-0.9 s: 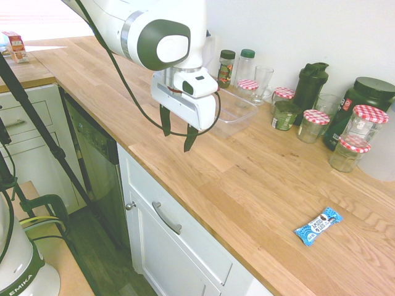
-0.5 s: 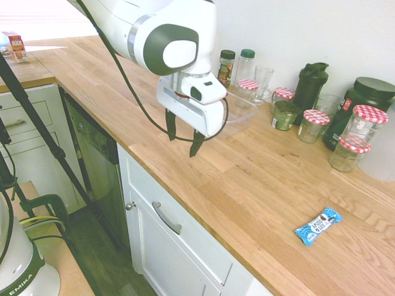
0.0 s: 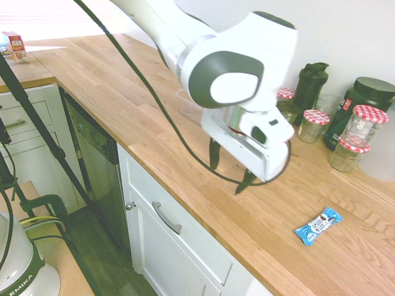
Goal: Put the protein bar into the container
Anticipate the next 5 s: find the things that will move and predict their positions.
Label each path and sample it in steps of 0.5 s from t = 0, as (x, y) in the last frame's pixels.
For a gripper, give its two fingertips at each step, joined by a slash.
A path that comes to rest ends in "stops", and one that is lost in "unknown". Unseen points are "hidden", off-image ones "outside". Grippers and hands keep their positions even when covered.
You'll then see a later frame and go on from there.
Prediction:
blue and white protein bar: (318, 226) (318, 226) (318, 226) (317, 226) (316, 225) (314, 222) (309, 184) (303, 146) (268, 119) (232, 93) (220, 91)
gripper: (239, 192)/(217, 170) (299, 228)/(270, 203) (324, 230)/(292, 208) (329, 236)/(297, 213) (327, 235)/(301, 216) (322, 229)/(307, 218) (319, 222)/(311, 217) (315, 159)/(307, 156) (250, 98)/(244, 96) (229, 87)/(223, 86) (218, 92)/(213, 91)

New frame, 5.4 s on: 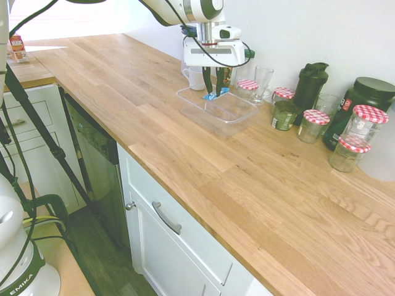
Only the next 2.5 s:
blue and white protein bar: (216, 94) (216, 100) (216, 106) (217, 110) (219, 115) (220, 119)
gripper: (218, 93)/(213, 93) (218, 100)/(213, 99) (217, 105)/(212, 105) (218, 108)/(214, 107) (220, 108)/(215, 108) (226, 100)/(215, 99)

